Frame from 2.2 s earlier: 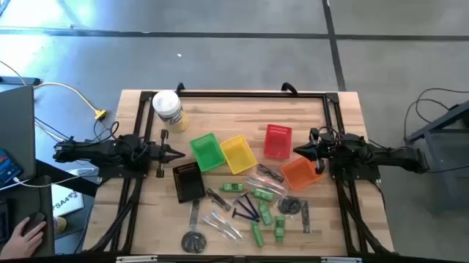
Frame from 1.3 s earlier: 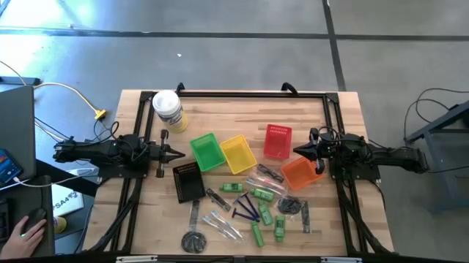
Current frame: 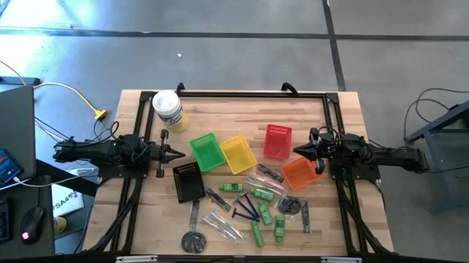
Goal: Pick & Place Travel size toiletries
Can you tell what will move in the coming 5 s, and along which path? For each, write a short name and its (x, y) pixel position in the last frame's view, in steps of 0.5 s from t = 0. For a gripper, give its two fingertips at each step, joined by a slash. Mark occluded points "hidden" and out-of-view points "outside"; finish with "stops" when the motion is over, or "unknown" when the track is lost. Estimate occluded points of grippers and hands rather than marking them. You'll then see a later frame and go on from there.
robot's left gripper: (185, 156)/(185, 156) (185, 156)/(185, 156) (185, 156)/(185, 156) (185, 156)/(185, 156) (185, 156)/(185, 156) (185, 156)/(185, 156) (185, 156)/(185, 156) (183, 148)/(183, 148) (199, 132)/(199, 132) (227, 130)/(227, 130) (231, 138)/(232, 145)

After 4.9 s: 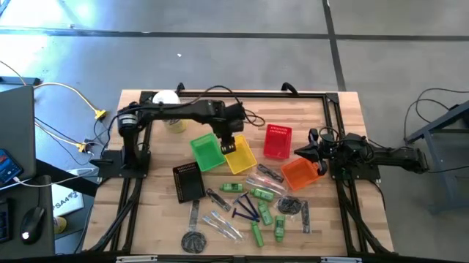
yellow plastic basket: (238, 154) (238, 154) (238, 154) (239, 147) (240, 140) stops
robot's left gripper: (231, 138)/(232, 144) (230, 133)/(232, 142) (233, 133)/(234, 141) (239, 133)/(239, 133) (241, 123)/(241, 124) (242, 123)/(242, 123) (241, 119)/(242, 128) (243, 116)/(244, 125) (234, 113)/(234, 113) (205, 133)/(205, 133) (200, 157)/(200, 157)

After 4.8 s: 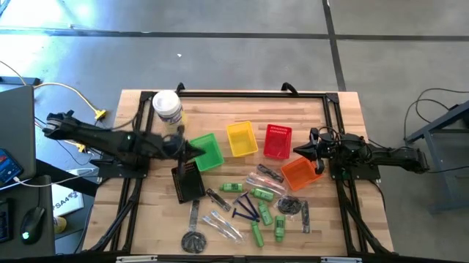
robot's left gripper: (205, 153)/(205, 153) (196, 155)/(196, 155) (193, 136)/(193, 136) (189, 139)/(189, 139) (191, 147)/(191, 147) (192, 151)/(192, 151) (192, 151)/(192, 151) (192, 154)/(192, 154) (192, 152)/(192, 152) (191, 148)/(191, 148) (191, 148)/(191, 148)

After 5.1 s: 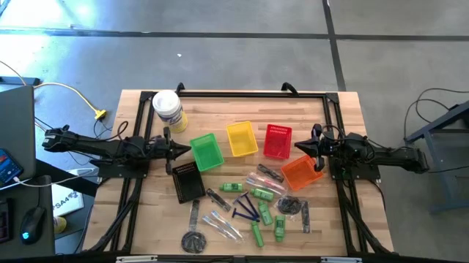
robot's right gripper: (295, 144)/(295, 144) (295, 144)/(295, 144) (295, 144)/(295, 144) (295, 144)/(295, 144) (295, 145)/(295, 144) (295, 145)/(295, 145) (281, 155)/(281, 153) (265, 182)/(266, 175) (255, 219)/(258, 208) (255, 229)/(260, 220) (255, 239)/(262, 231)

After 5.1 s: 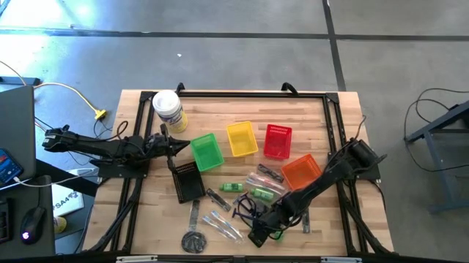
small green bottle: hidden hidden hidden hidden hidden hidden (253, 207) (251, 199) (247, 185) (253, 164) (288, 150)
robot's right gripper: (255, 239)/(262, 231) (251, 241)/(258, 233) (252, 228)/(259, 219) (263, 218)/(271, 210) (262, 217)/(269, 209) (263, 212)/(267, 208) (258, 212)/(261, 207) (253, 204)/(255, 197) (247, 194)/(246, 186) (255, 168)/(253, 161) (286, 155)/(284, 148)

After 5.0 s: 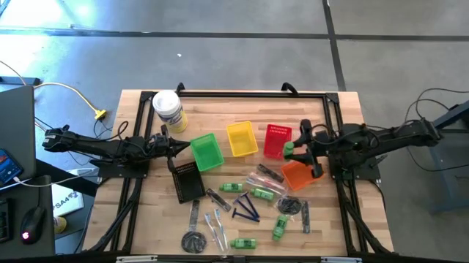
small green bottle: (288, 150) (291, 154) (292, 155) (289, 157) (287, 156) (284, 152) (282, 153) (281, 149) (271, 144) (256, 139) (240, 135)
robot's right gripper: (286, 155)/(284, 148) (288, 158)/(287, 152) (289, 160)/(288, 153) (286, 161)/(285, 155) (284, 161)/(283, 154) (281, 156)/(281, 150) (279, 157)/(279, 151) (279, 154)/(279, 148) (264, 143)/(266, 138) (245, 137)/(248, 133) (238, 140)/(242, 137)

